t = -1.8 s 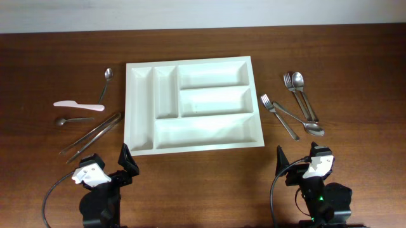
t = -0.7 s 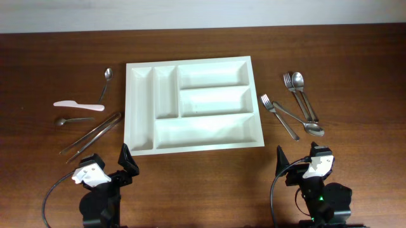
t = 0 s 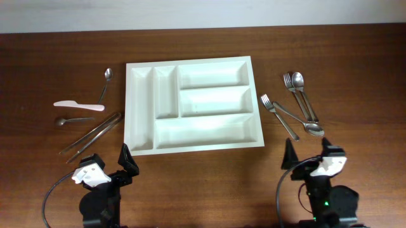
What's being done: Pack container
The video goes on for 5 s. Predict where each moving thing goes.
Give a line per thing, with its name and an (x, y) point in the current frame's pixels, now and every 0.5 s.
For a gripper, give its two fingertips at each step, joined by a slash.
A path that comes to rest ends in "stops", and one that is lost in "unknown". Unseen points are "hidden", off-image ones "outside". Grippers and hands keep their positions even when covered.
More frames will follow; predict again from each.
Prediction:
metal fork: (280, 117) (280, 117) (280, 117) (280, 117) (280, 117) (280, 117) (280, 117) (280, 117) (280, 117) (282, 117) (285, 97)
right gripper: (288, 139)/(324, 137) (320, 114)/(369, 111) (314, 97)/(353, 105) (310, 88)/(341, 100) (302, 96)/(331, 104) (289, 109)/(316, 112) (277, 114)/(302, 114) (270, 120)/(292, 118) (273, 120)/(288, 118) (280, 118)/(286, 117) (284, 101)/(289, 100)

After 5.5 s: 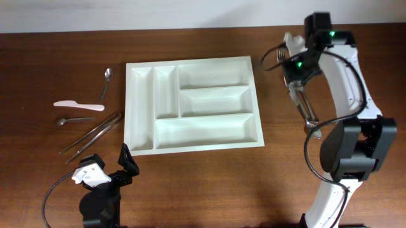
metal fork: (287, 77) (257, 84) (227, 91) (212, 102) (209, 111) stops
right gripper: (287, 84)/(292, 83) (258, 90)/(261, 87) (229, 95)/(230, 90) (219, 75)/(225, 78) (251, 53)/(271, 61) (298, 62)/(329, 68) (300, 82)/(327, 87) (304, 87)/(327, 93) (304, 91)/(325, 96) (303, 94)/(323, 100) (305, 95)/(321, 100)

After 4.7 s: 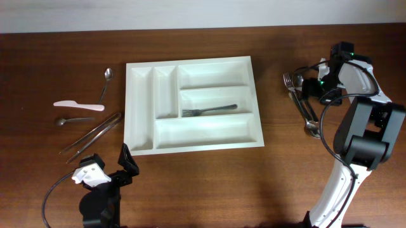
large metal spoon: (306, 96) (307, 95) (311, 94) (313, 94) (314, 91) (314, 79) (298, 71) (257, 70) (217, 69) (212, 76) (209, 79)
metal fork: (297, 96) (296, 96) (296, 96) (292, 95) (288, 94) stops
large metal spoon: (306, 117) (305, 117) (304, 117) (297, 122) (289, 127) stops
right gripper: (303, 96)/(322, 101) (306, 94)/(320, 99) (309, 93)/(318, 96) (311, 93)/(317, 95) (311, 91)/(317, 92) (311, 80)/(317, 80) (297, 73)/(302, 73) (259, 73)/(263, 71) (222, 73)/(224, 68) (213, 70)/(224, 73) (258, 57)/(279, 62)

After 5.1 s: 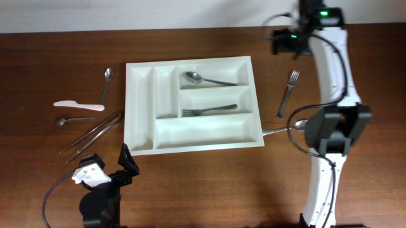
metal fork: (288, 94) (288, 94) (288, 94) (288, 94) (288, 94) (286, 94) (288, 89) (284, 73) (252, 72) (217, 93) (210, 102)
right gripper: (274, 53)/(297, 58) (285, 65)/(312, 77) (281, 79)/(305, 90) (282, 83)/(303, 93) (283, 85)/(297, 93) (283, 89)/(291, 93) (287, 84)/(292, 87) (281, 69)/(287, 70) (249, 71)/(255, 70) (216, 94)/(223, 90) (218, 92)/(235, 89)

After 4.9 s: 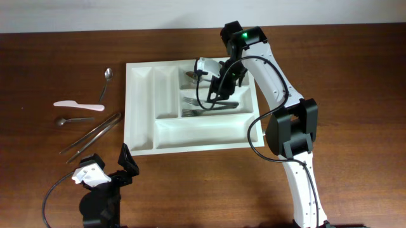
large metal spoon: (289, 127) (289, 127) (289, 127) (289, 127) (289, 127) (289, 127) (289, 127) (289, 125) (286, 125) (296, 122) (312, 72)
right gripper: (210, 101)/(225, 96) (240, 67)/(266, 67) (284, 52)/(310, 58) (306, 51)/(331, 62) (295, 98)/(331, 107) (284, 119)/(314, 134) (277, 116)/(299, 136) (282, 116)/(294, 129) (287, 119)/(292, 124) (297, 116)/(301, 120) (312, 67)/(317, 70)

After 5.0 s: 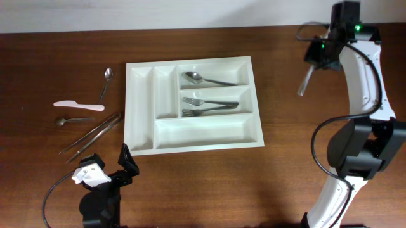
large metal spoon: (313, 68) (273, 63) (233, 57) (216, 74) (211, 84) stops
left gripper: (95, 154)/(124, 144) (95, 154)/(124, 144) (95, 154)/(124, 144) (95, 154)/(124, 144) (95, 154)/(124, 144) (95, 154)/(124, 144) (93, 152)/(124, 143) (82, 136)/(116, 129) (79, 104)/(112, 102) (85, 90)/(113, 92) (76, 103)/(99, 111)
right gripper: (313, 64)/(318, 67) (274, 65)/(278, 64) (235, 65)/(238, 61) (214, 76)/(222, 75) (224, 60)/(242, 65) (267, 36)/(290, 43) (295, 42)/(319, 52) stops

